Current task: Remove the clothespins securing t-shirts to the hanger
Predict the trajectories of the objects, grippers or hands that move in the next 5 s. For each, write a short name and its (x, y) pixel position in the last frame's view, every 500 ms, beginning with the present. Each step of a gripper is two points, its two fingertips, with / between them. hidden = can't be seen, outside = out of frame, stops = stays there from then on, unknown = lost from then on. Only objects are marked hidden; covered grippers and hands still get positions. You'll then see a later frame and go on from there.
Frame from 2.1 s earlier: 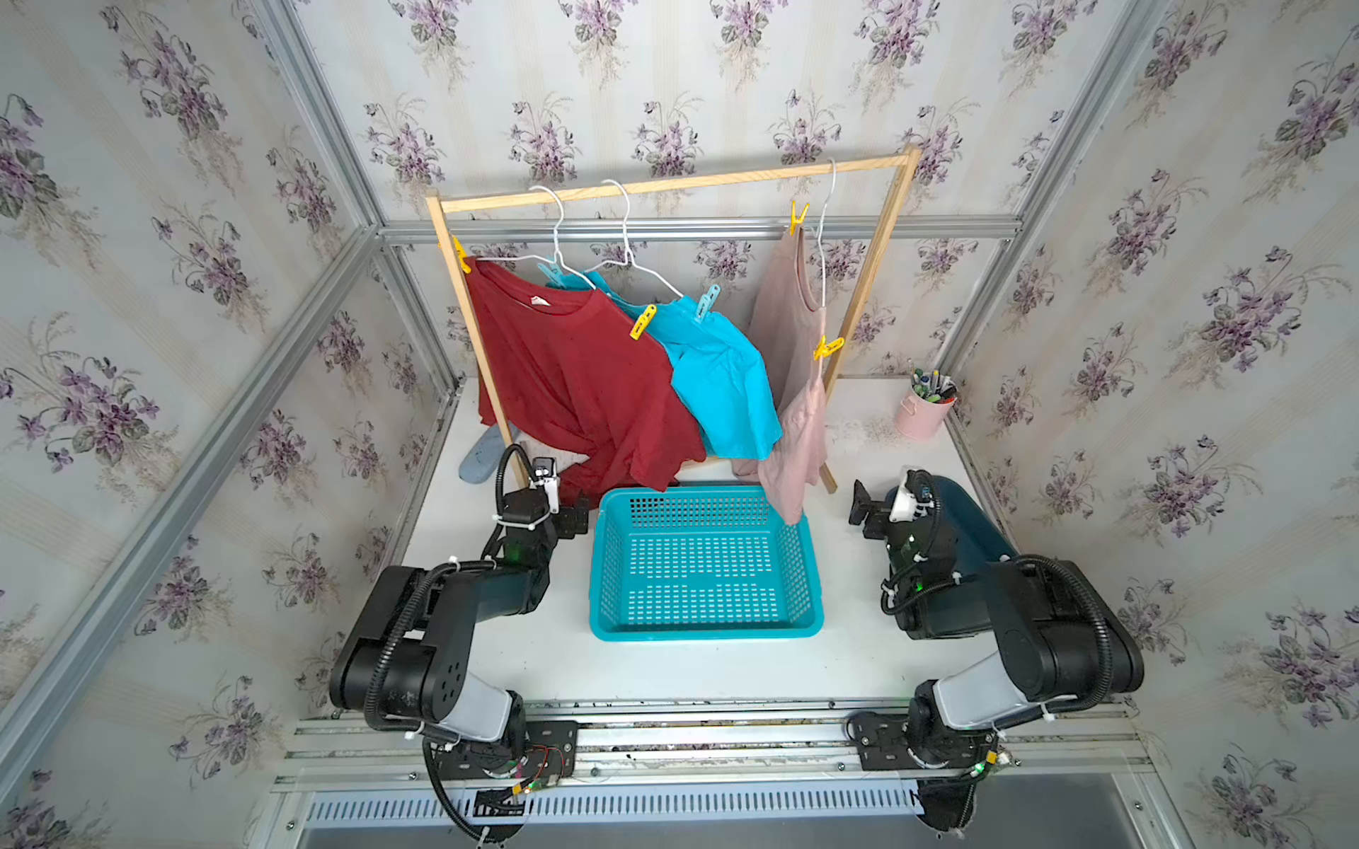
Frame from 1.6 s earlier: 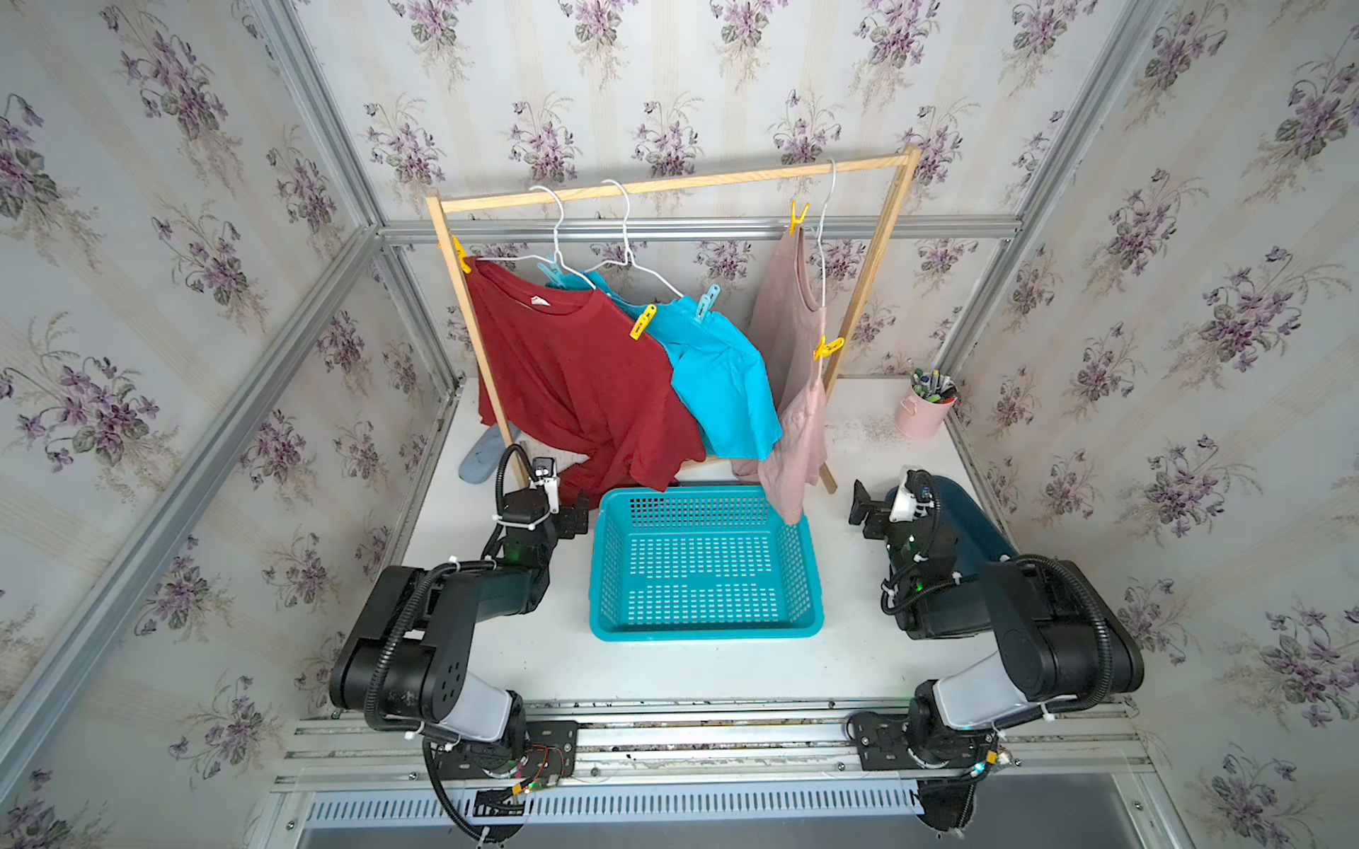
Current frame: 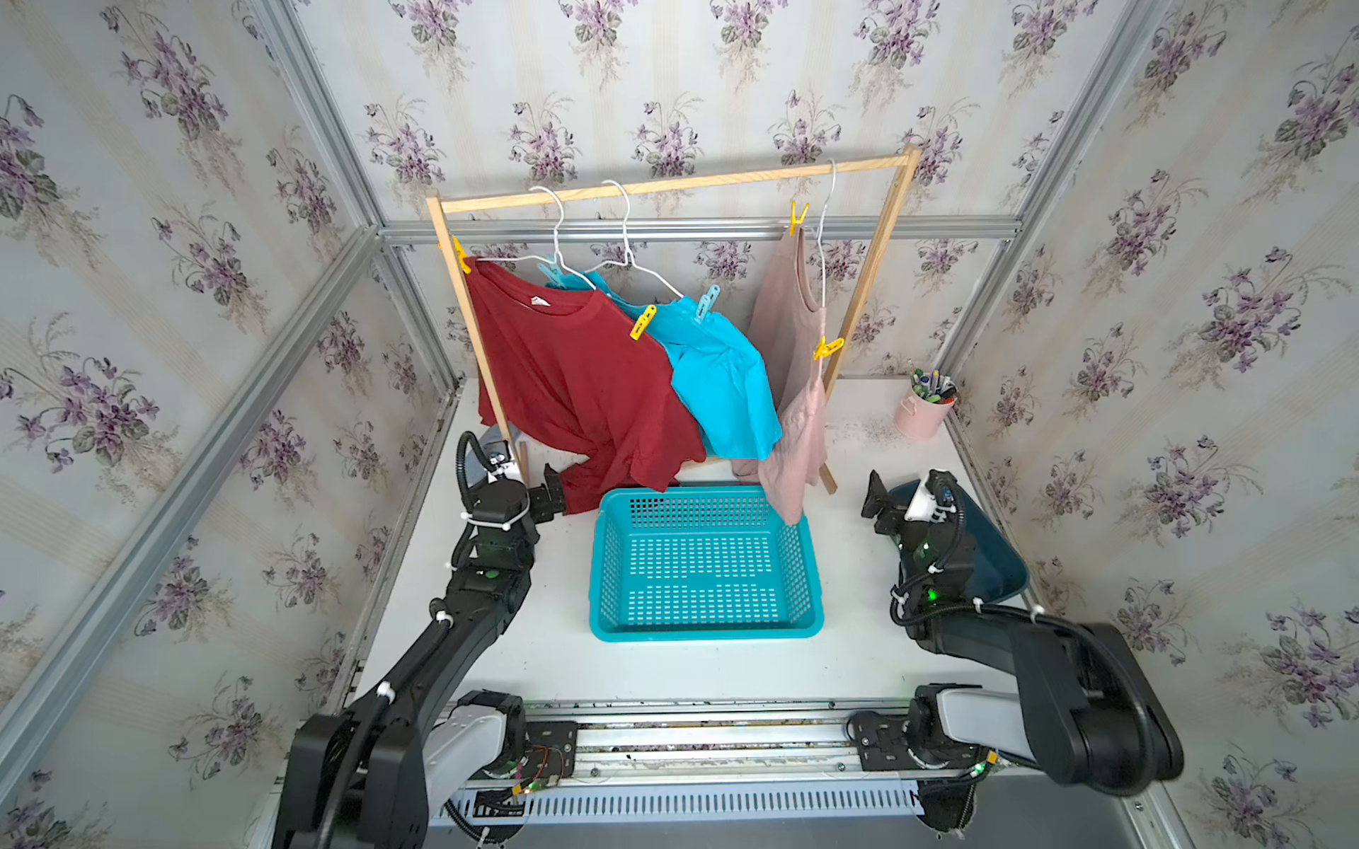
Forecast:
yellow clothespin: (828, 348) (828, 348) hidden (828, 348) (828, 348) (829, 348) (832, 348) (835, 348) (843, 342) (852, 337) (868, 331)
yellow clothespin: (798, 216) (798, 216) (798, 216) (798, 216) (798, 216) (796, 217) (787, 220) (777, 223) (776, 228) (775, 233) (778, 221)
robot's left gripper: (489, 478)/(547, 467) (485, 476)/(548, 467) (608, 473)/(663, 496) (671, 473)/(716, 506) (684, 475)/(727, 514) stops
robot's right gripper: (877, 472)/(931, 480) (913, 397)/(952, 407) (804, 313)/(849, 313) (785, 238)/(832, 241) (809, 262)/(847, 265) (812, 276)/(824, 277) (820, 274)/(822, 274) (835, 243)/(839, 243) (800, 276)/(844, 278) (820, 280)/(822, 280) (830, 256)/(831, 256)

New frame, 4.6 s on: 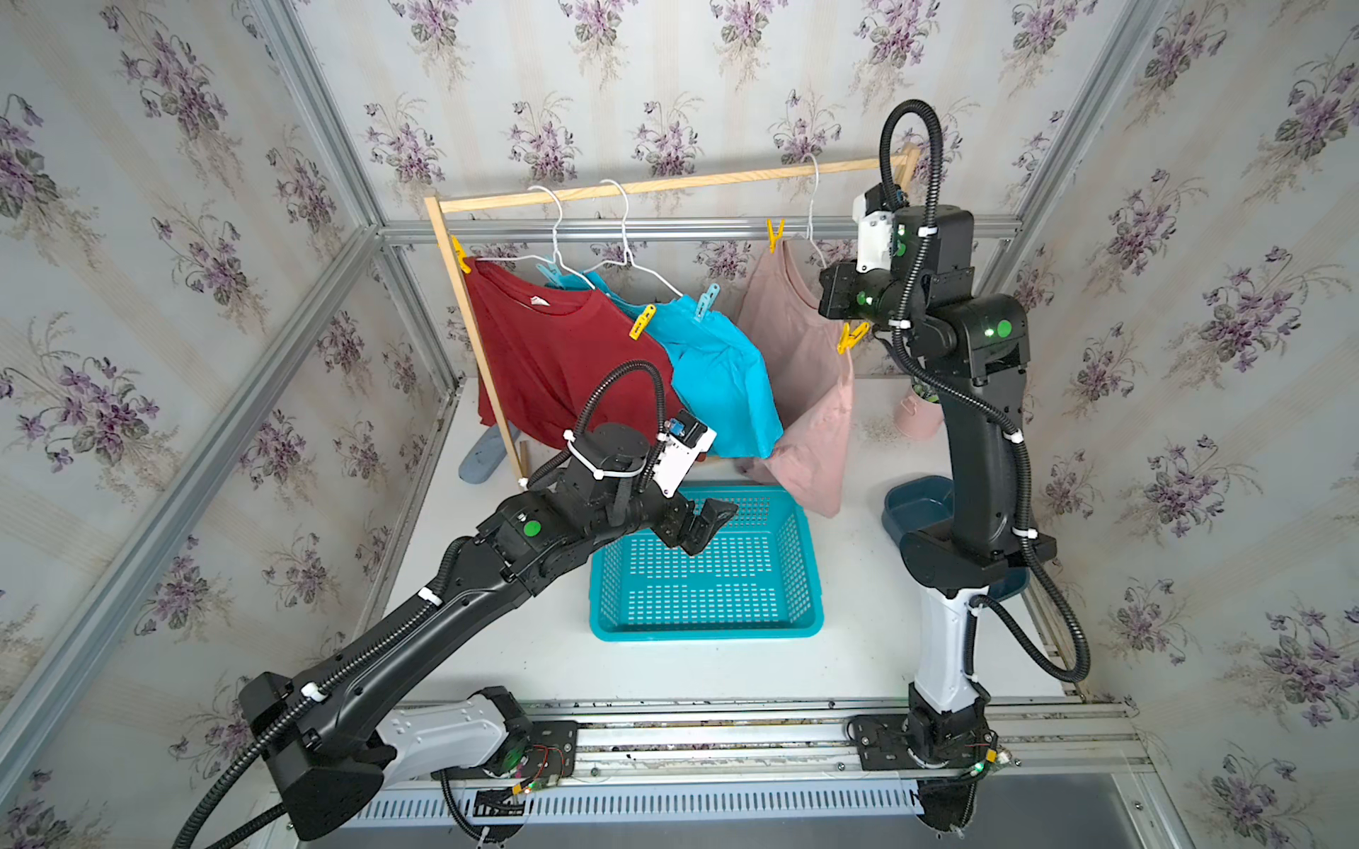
pink t-shirt: (801, 371) (810, 366) (820, 361) (858, 386) (881, 435) (888, 386) (869, 495) (854, 582) stops
white wire hanger: (815, 259) (827, 247) (839, 236) (890, 253) (905, 289) (958, 225) (922, 408) (894, 554) stops
yellow clothespin: (854, 335) (872, 330) (890, 325) (962, 357) (987, 414) (1045, 388) (972, 526) (913, 637) stops
yellow clothespin: (775, 233) (778, 218) (781, 202) (822, 206) (828, 238) (856, 155) (852, 341) (849, 490) stops
robot's left gripper: (690, 469)/(735, 510) (688, 467)/(733, 508) (684, 464)/(732, 504) (676, 458)/(727, 492) (671, 454)/(722, 475) (702, 442)/(755, 461) (709, 437)/(764, 458) (762, 486)/(805, 529) (784, 502)/(821, 546) (790, 517)/(824, 560) (794, 515)/(827, 559)
robot's right gripper: (825, 274)/(828, 274) (830, 254)/(831, 254) (856, 247)/(858, 247) (919, 264)/(922, 264) (937, 311)/(939, 311) (1007, 243)/(1009, 243) (982, 256)/(984, 256) (915, 455)/(942, 468) (896, 537)/(919, 556) (941, 506)/(961, 535) (944, 518)/(968, 549)

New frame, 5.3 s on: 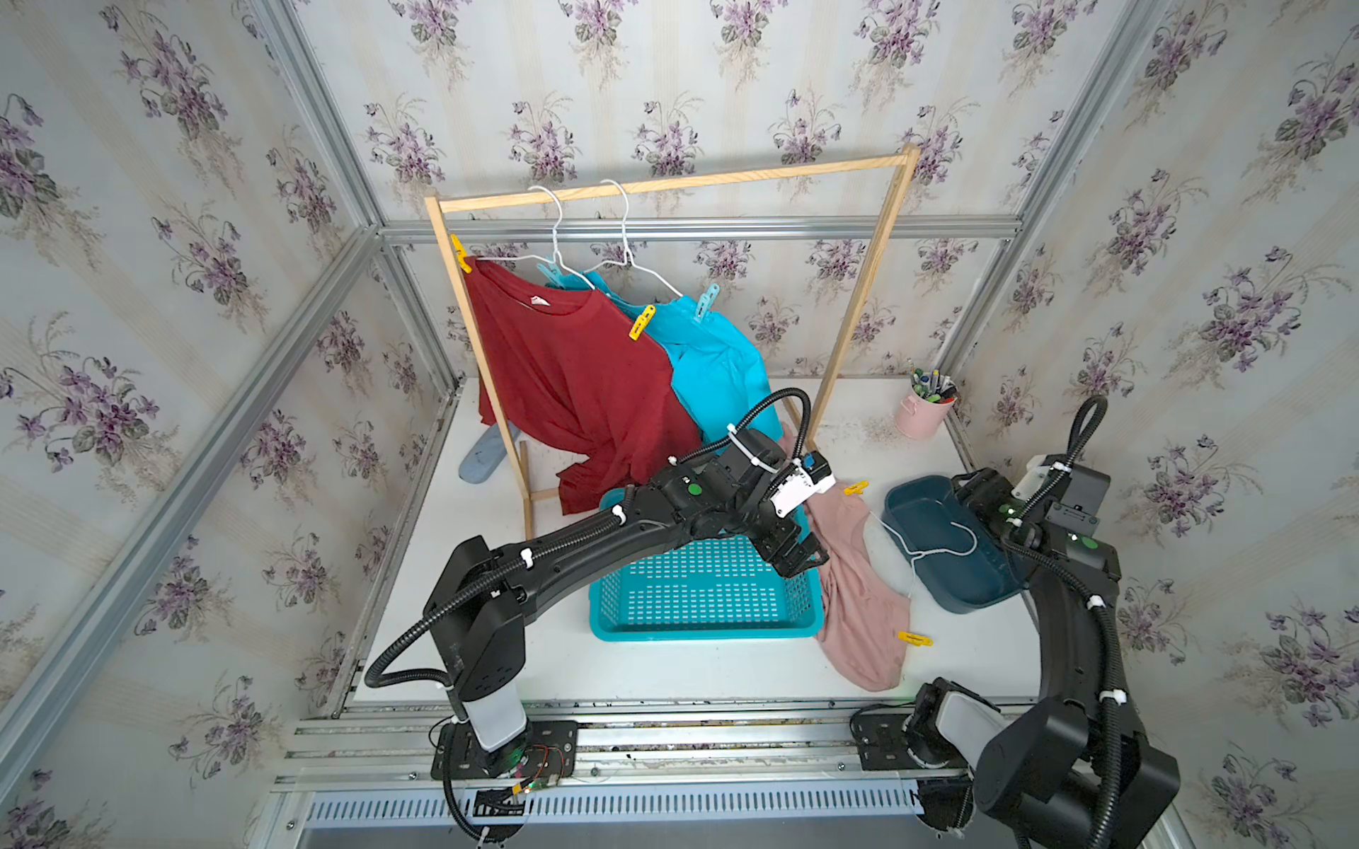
pink t-shirt: (856, 582) (856, 582) (864, 592) (871, 579) (879, 565) (885, 551) (891, 538) (869, 495) (850, 439) (839, 380) (759, 358)
white wire hanger: (900, 558) (900, 558) (905, 554) (901, 526) (897, 498) (893, 476) (892, 467) (884, 408) (843, 331) (769, 248) (665, 224)
yellow clothespin: (915, 637) (915, 637) (930, 628) (945, 596) (960, 565) (970, 543) hidden (1032, 350) (1013, 276) (983, 121) (874, 69)
yellow clothespin: (856, 488) (856, 488) (845, 497) hidden hidden hidden (767, 471) (736, 454) (684, 430) (622, 401) (531, 409)
robot's left gripper: (792, 517)/(826, 561) (790, 518)/(823, 563) (789, 518)/(821, 564) (809, 497)/(838, 547) (864, 428)/(883, 490) (880, 439)/(888, 478) (890, 468)/(890, 471) (881, 400)/(882, 403) (822, 344)/(824, 348) (737, 252)/(740, 255) (629, 236)/(633, 240)
robot's right gripper: (957, 481)/(982, 511) (934, 536)/(955, 569) (935, 527)/(936, 530) (945, 470)/(945, 471) (934, 417)/(935, 417) (901, 434)/(902, 433) (919, 437)/(921, 436) (929, 435)/(975, 406) (947, 425)/(990, 376) (947, 415)/(985, 360) (907, 409)/(935, 372)

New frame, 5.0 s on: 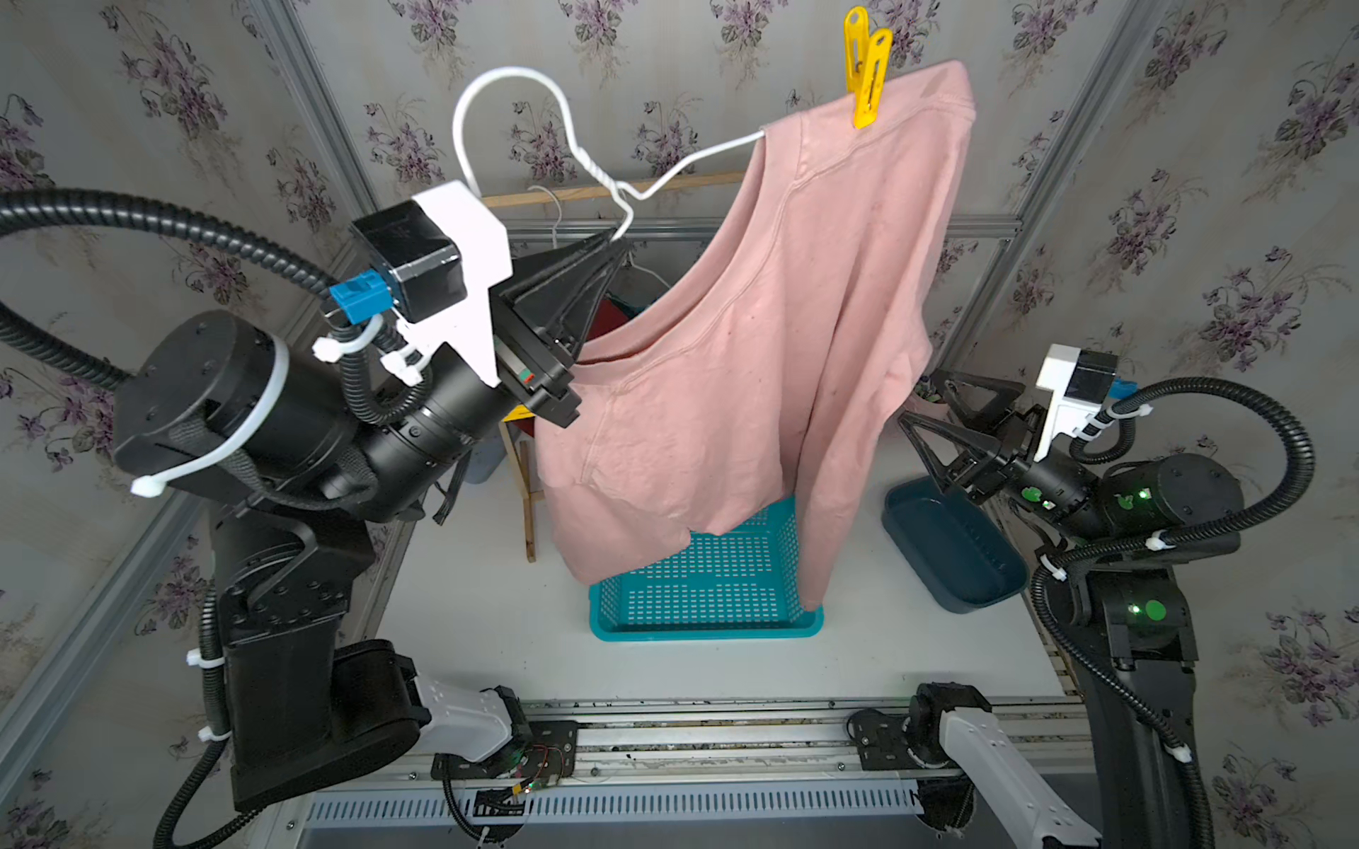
pink t-shirt: (754, 357) (710, 357) (696, 387) (699, 447) (698, 486) (694, 511) (690, 536) (689, 547) stops
white wire hanger: (658, 223) (609, 223) (617, 259) (669, 322) (691, 373) (693, 414) (696, 455) (698, 474) stops
yellow clothespin: (866, 66) (805, 55) (788, 119) (792, 248) (795, 336) (796, 396) (798, 457) (801, 483) (804, 488) stops
yellow clothespin: (524, 410) (484, 418) (500, 427) (555, 433) (577, 447) (576, 466) (576, 485) stops
robot's left gripper: (620, 234)/(624, 238) (555, 230)/(560, 234) (658, 278)/(661, 282) (696, 314)/(698, 316) (671, 391)/(672, 393) (676, 436)/(676, 438) (682, 468)/(682, 470) stops
robot's right gripper: (905, 409)/(932, 372) (892, 405)/(913, 375) (880, 404)/(901, 380) (866, 426)/(894, 404) (833, 438)/(857, 413) (826, 445)/(845, 406) (803, 466)/(813, 428) (799, 484)/(802, 460) (795, 485)/(795, 472) stops

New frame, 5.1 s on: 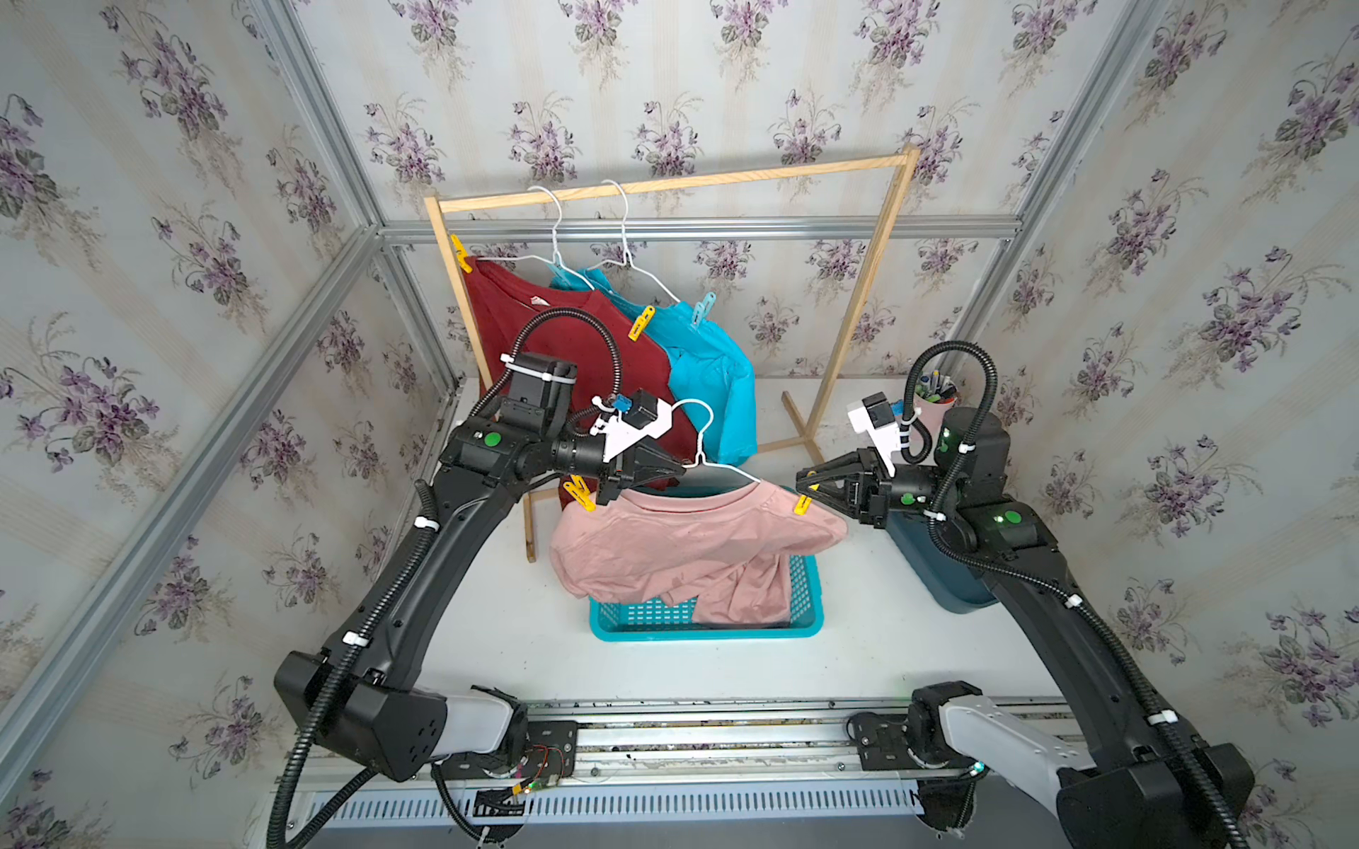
white wire hanger: (699, 469) (697, 471) (696, 481) (696, 494) (696, 508) (700, 506) (701, 505) stops
yellow clothespin: (807, 495) (804, 484) (802, 490) (801, 501) (801, 513) (806, 516) (809, 516) (813, 520) (814, 512) (823, 489) (832, 475)
robot's left gripper: (684, 467)/(684, 470) (682, 468)/(682, 470) (680, 472)/(680, 474) (685, 495)/(685, 497) (682, 497)/(682, 500) (689, 493)/(689, 496) stops
robot's right gripper: (798, 484)/(797, 478) (805, 466)/(805, 465) (805, 469)/(817, 444) (801, 480)/(810, 457) (796, 502)/(791, 483) (798, 511)/(791, 498) (798, 513)/(791, 503) (796, 517)/(793, 513) (797, 510)/(795, 507) (808, 480)/(808, 476) (819, 467)/(820, 463)

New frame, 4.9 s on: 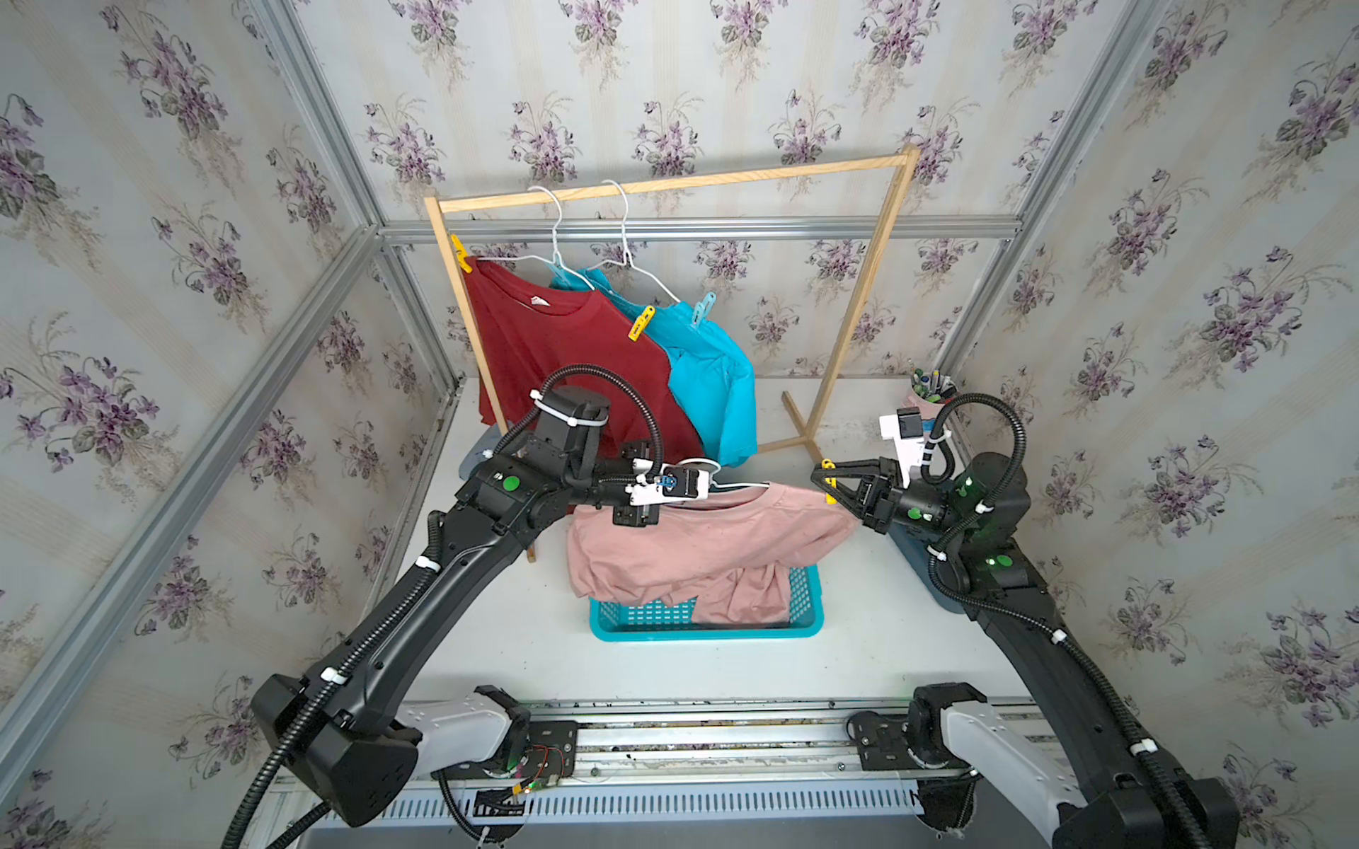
white wire hanger: (703, 490) (700, 513) (707, 504) (706, 505) (701, 486) (690, 475) (709, 480) (733, 492) (744, 502) (749, 510) (751, 517)
yellow clothespin: (828, 482) (870, 448) (936, 492) (940, 526) (938, 534) hidden hidden hidden hidden hidden hidden
yellow clothespin: hidden hidden hidden hidden hidden (580, 516) (595, 514) (614, 518) (638, 512) stops
robot's left gripper: (694, 487)/(694, 490) (680, 505)/(680, 507) (698, 492)/(698, 494) (701, 500)/(700, 503) (697, 489)/(697, 491) (671, 476)/(672, 478) (697, 480)/(698, 482) (724, 498)/(724, 501) (698, 472)/(706, 521) (620, 468)/(632, 509) (637, 479)/(644, 526)
robot's right gripper: (817, 470)/(818, 467) (846, 430)/(850, 428) (940, 483)/(947, 487) (936, 499)/(962, 518) (886, 458)/(915, 469) (794, 438)/(819, 421) (729, 504)/(749, 469) (740, 496)/(743, 491) (752, 503)/(753, 501) (758, 513)/(759, 510) (762, 517)/(763, 514)

